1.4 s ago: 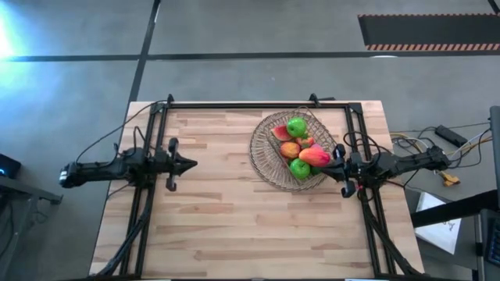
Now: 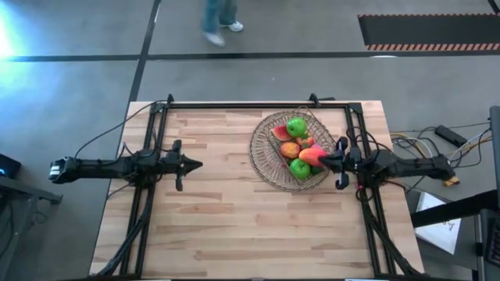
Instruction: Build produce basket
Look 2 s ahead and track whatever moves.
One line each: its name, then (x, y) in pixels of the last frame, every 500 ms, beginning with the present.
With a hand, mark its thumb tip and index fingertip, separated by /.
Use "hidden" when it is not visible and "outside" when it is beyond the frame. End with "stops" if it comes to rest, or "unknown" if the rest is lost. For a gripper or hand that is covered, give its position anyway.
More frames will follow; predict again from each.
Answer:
human hand: outside outside (348, 22)/(340, 21) (407, 41)/(398, 41) outside

